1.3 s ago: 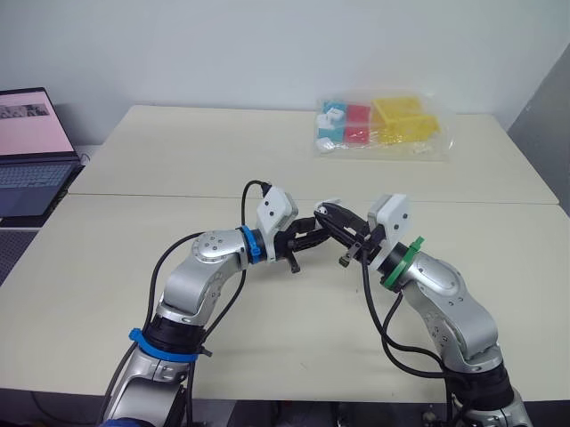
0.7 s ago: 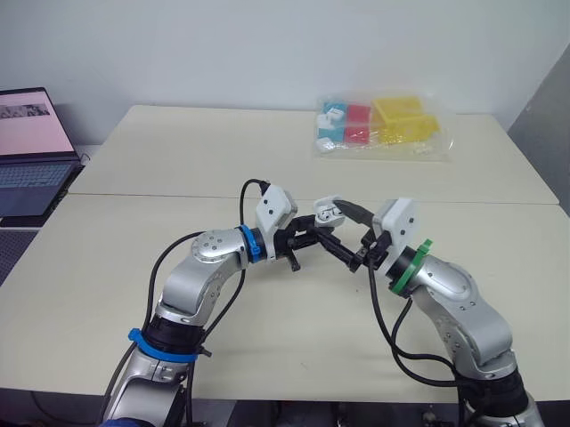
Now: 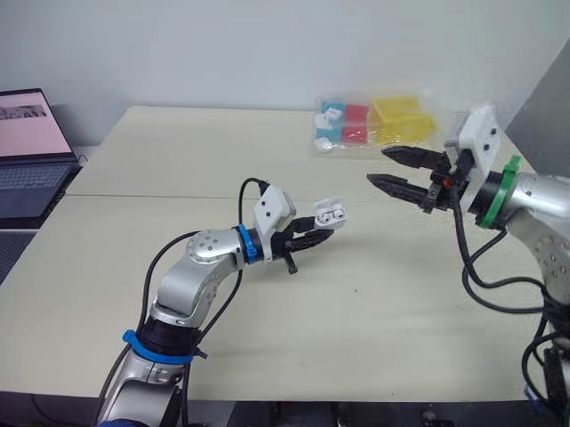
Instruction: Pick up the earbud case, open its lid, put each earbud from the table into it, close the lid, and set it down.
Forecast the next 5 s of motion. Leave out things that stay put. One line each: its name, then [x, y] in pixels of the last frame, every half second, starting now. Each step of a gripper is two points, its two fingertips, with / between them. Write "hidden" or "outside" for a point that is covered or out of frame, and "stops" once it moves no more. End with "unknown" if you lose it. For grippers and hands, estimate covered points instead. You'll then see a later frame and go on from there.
white earbud case: [330, 214] [333, 223] [333, 229] [333, 231] [334, 233] [336, 235] [337, 235] [337, 245] [341, 273] [333, 270] [327, 268]
white earbud: [324, 217] [328, 226] [327, 232] hidden hidden hidden hidden hidden hidden hidden hidden
white earbud: [338, 214] [342, 223] [341, 229] hidden hidden hidden hidden hidden hidden hidden hidden
left gripper: [330, 222]/[334, 231] [334, 230]/[337, 239] [333, 236]/[336, 246] [333, 236]/[336, 247] [334, 236]/[337, 247] [336, 236]/[340, 247] [337, 236]/[340, 246] [337, 248]/[341, 256] [340, 278]/[345, 284] [335, 274]/[341, 286] [330, 271]/[338, 287]
right gripper: [367, 176]/[381, 150] [342, 190]/[344, 185] [334, 210]/[335, 207] [333, 216]/[334, 213] [333, 217]/[333, 215] [337, 220]/[338, 217] [339, 220]/[340, 218] [353, 234]/[353, 232] [390, 271]/[391, 269] [387, 268]/[387, 266] [384, 266]/[384, 263]

